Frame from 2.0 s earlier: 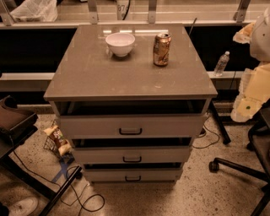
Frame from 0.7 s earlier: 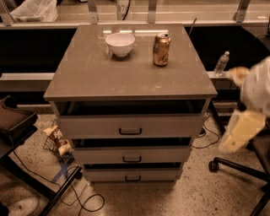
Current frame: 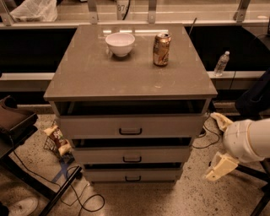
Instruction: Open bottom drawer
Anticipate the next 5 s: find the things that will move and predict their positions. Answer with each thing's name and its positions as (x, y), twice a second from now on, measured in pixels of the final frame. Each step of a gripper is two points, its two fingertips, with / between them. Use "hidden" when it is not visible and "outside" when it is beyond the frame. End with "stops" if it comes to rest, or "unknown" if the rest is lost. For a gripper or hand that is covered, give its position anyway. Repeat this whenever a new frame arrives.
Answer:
robot gripper: (211, 114)/(207, 177) (210, 120)/(200, 177) (207, 133)/(195, 186) (201, 149)/(189, 198) (195, 160)/(184, 207) (190, 169)/(180, 213) (188, 173)/(178, 214) (179, 171)/(170, 214) (167, 169)/(161, 211) (162, 166)/(155, 206) (160, 164)/(153, 203)

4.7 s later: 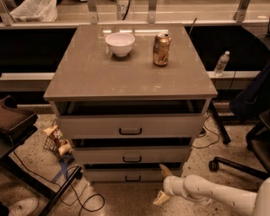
robot gripper: (160, 165)/(154, 203) (159, 164)/(153, 202) (159, 163)/(152, 199) (159, 163)/(152, 196) (160, 164)/(152, 194) (160, 165)/(153, 188) (159, 167)/(155, 182) (159, 168)/(156, 181) stops

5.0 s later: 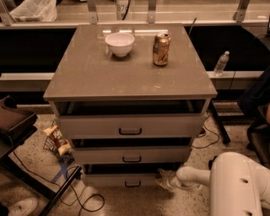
grey drawer with black handle: (132, 176) (132, 178) (132, 179) (132, 179) (132, 178) (132, 178) (132, 178) (132, 183) (132, 186) (132, 188) (132, 190)
robot gripper: (158, 170)/(155, 180) (158, 175)/(156, 184) (158, 177)/(156, 186) (159, 174)/(156, 190) (162, 167)/(155, 202) (161, 169)/(155, 200) (158, 175)/(154, 193) (160, 185)/(158, 197) (161, 192)/(159, 201) (161, 196)/(160, 205) (161, 204)/(161, 211)

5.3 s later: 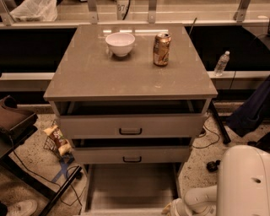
robot gripper: (162, 210)/(162, 214) (162, 210)/(162, 214) (164, 212)/(163, 214) (165, 214)/(164, 214) (165, 214)/(164, 214) (166, 212)/(163, 214) (170, 204)/(162, 214) (164, 204)/(160, 213) (158, 203)/(157, 210) (155, 202)/(156, 207) (160, 199)/(161, 205)

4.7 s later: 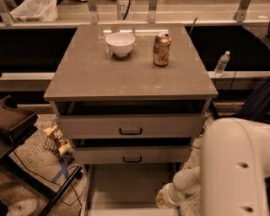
robot gripper: (157, 200)/(158, 205) (162, 199)/(163, 204) (162, 199)/(163, 205) (159, 200)/(159, 205) (157, 203)/(158, 208) (157, 206)/(157, 211) (158, 211)/(158, 214) (161, 214)/(161, 214) (164, 214)/(164, 214) (164, 214)/(164, 214) (162, 210)/(161, 214)

